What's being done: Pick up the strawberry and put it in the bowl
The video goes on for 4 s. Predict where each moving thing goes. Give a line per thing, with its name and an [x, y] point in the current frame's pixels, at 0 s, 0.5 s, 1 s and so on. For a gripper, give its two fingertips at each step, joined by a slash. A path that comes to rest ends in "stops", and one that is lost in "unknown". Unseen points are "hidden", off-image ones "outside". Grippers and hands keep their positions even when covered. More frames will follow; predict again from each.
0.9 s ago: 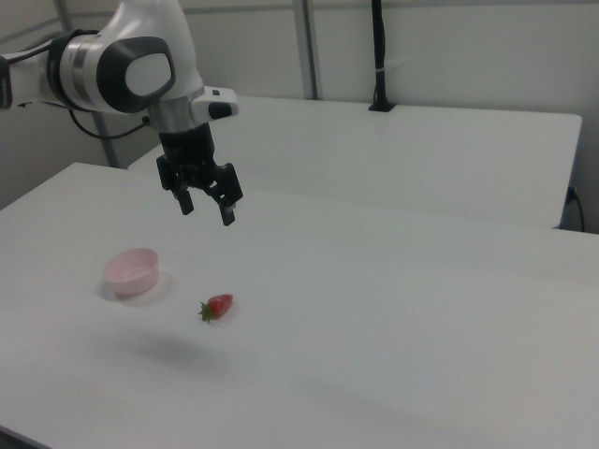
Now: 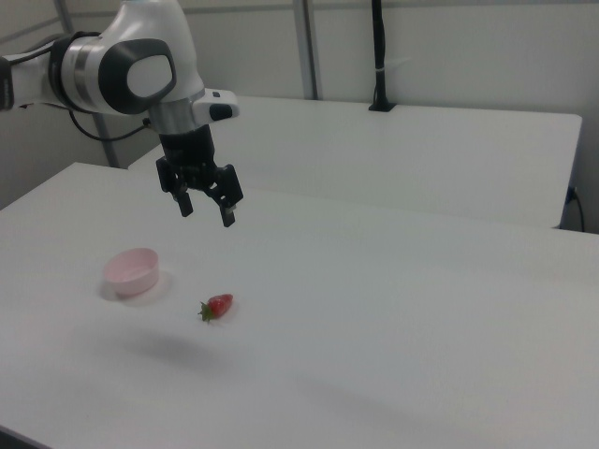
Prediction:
red strawberry: [216, 307] [216, 307] [216, 307] [215, 305] [209, 287] [201, 271] [161, 271] [138, 271] [138, 274]
black robot gripper: [186, 214]/[228, 225] [189, 236]/[230, 246] [193, 265]/[232, 273] [200, 299]/[234, 305] [198, 283]/[225, 290] [194, 267]/[214, 274] [149, 259]/[173, 264] [138, 241]/[167, 246] [174, 208]/[209, 216]

